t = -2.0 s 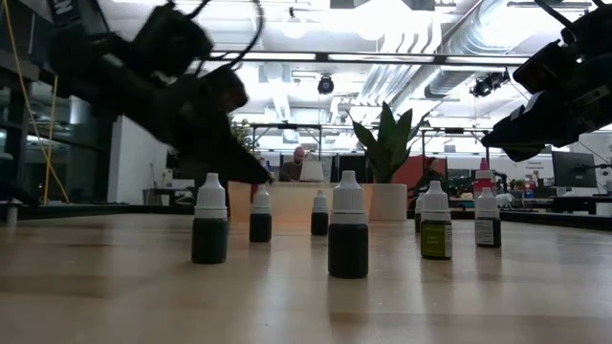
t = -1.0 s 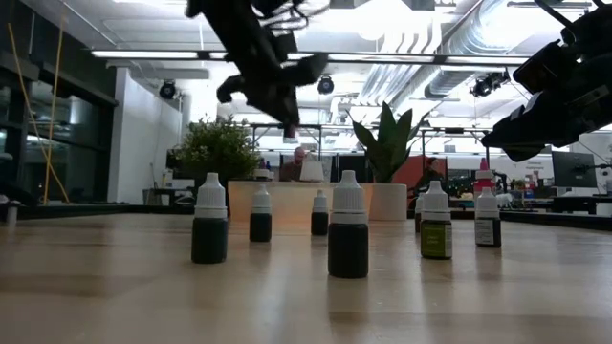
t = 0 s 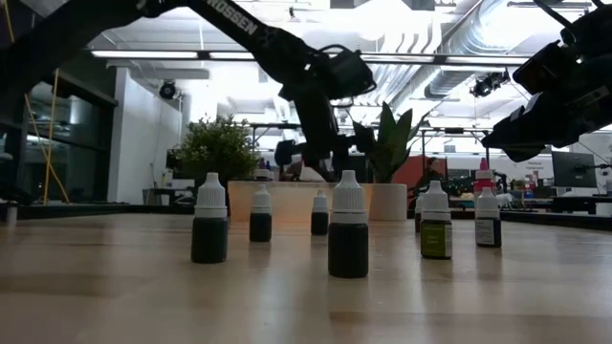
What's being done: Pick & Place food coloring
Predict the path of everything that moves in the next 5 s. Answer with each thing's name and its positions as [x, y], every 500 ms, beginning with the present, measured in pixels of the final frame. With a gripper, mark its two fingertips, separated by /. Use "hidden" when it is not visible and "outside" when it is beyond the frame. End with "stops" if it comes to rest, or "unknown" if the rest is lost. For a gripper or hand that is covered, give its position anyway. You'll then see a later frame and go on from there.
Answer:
robot's left gripper: [330, 179]/[335, 178] [325, 181]/[330, 181] [325, 187]/[330, 187] [330, 194]/[335, 194] [331, 200]/[338, 200] [332, 200]/[343, 200] [330, 194]/[342, 195] [343, 166]/[355, 166] [353, 104]/[364, 103] [362, 89]/[368, 86] [313, 107]/[311, 103]

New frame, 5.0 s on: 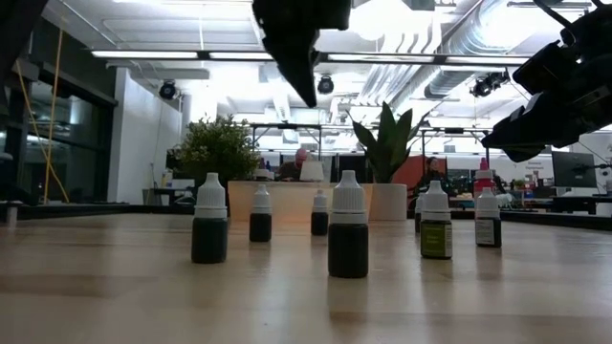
robot's left gripper: [313, 107]/[311, 103] [275, 99]/[269, 92] [238, 118]/[227, 109] [244, 156]/[230, 150] [253, 175]/[240, 173] [263, 181]/[232, 180] [273, 190]/[242, 188] [268, 201]/[240, 202] [275, 192]/[248, 190] [276, 200]/[247, 196] [271, 203]/[251, 201]

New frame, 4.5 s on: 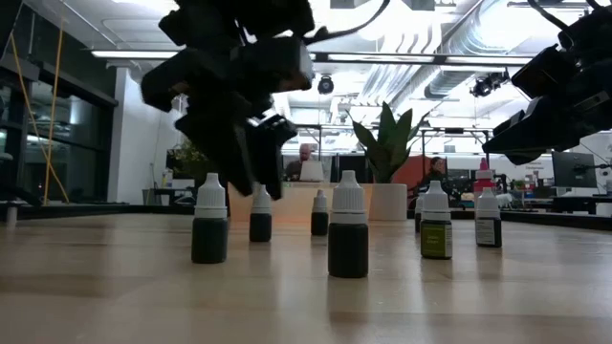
dark food coloring bottle: [260, 213] [260, 213] [260, 213] [260, 213] [262, 213] [265, 213] [267, 206] [273, 170] [273, 132] [265, 109] [310, 48]
robot's left gripper: [276, 200]/[247, 196] [271, 203]/[251, 201] [269, 203]/[254, 201] [268, 201]/[261, 200] [269, 201]/[264, 201] [269, 201]/[267, 200] [268, 199]/[266, 199] [284, 152]/[283, 152] [277, 124]/[278, 123] [270, 104]/[272, 103] [340, 40]/[339, 37]

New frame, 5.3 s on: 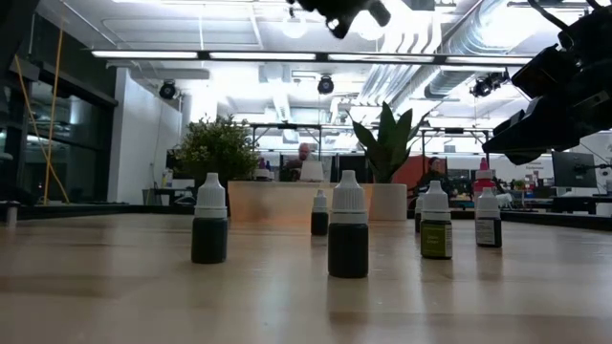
dark food coloring bottle: [339, 27] [348, 87] [325, 136] [306, 178] hidden hidden hidden hidden hidden hidden hidden
robot's left gripper: outside [348, 79]/[349, 78] [307, 133]/[308, 132] [308, 171]/[309, 171] [301, 176]/[301, 176] [296, 191]/[295, 192] [297, 197]/[297, 197] [298, 199]/[298, 200] [296, 195]/[295, 199] [319, 153]/[319, 155] [340, 91]/[337, 85]

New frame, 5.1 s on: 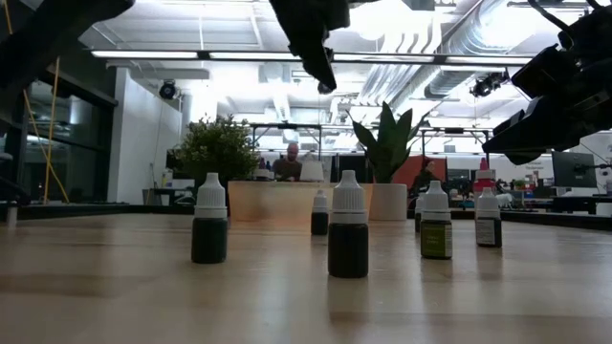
robot's left gripper: [335, 89]/[331, 80] [333, 118]/[325, 105] [337, 171]/[336, 167] [340, 192]/[338, 191] [342, 200]/[341, 200] [344, 205]/[344, 206] [343, 205]/[343, 206] [343, 205]/[343, 206] [344, 205]/[344, 204] [337, 197]/[339, 196] [336, 150]/[338, 149]

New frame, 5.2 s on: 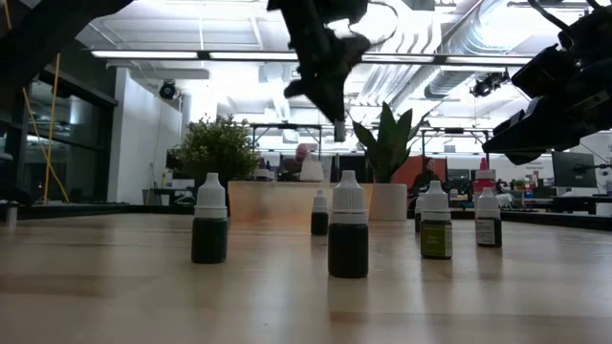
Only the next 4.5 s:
small labeled food coloring bottle: [339, 125] [326, 76] [341, 35] [323, 86] [306, 136] [292, 165] [281, 179] [274, 187] hidden hidden
robot's left gripper: [338, 123]/[341, 122] [325, 70]/[327, 68] [340, 30]/[341, 29] [326, 66]/[328, 65] [308, 127]/[311, 127] [291, 160]/[294, 160] [281, 179]/[284, 179] [272, 185]/[275, 185] [270, 195]/[274, 195] [273, 195]/[276, 195]

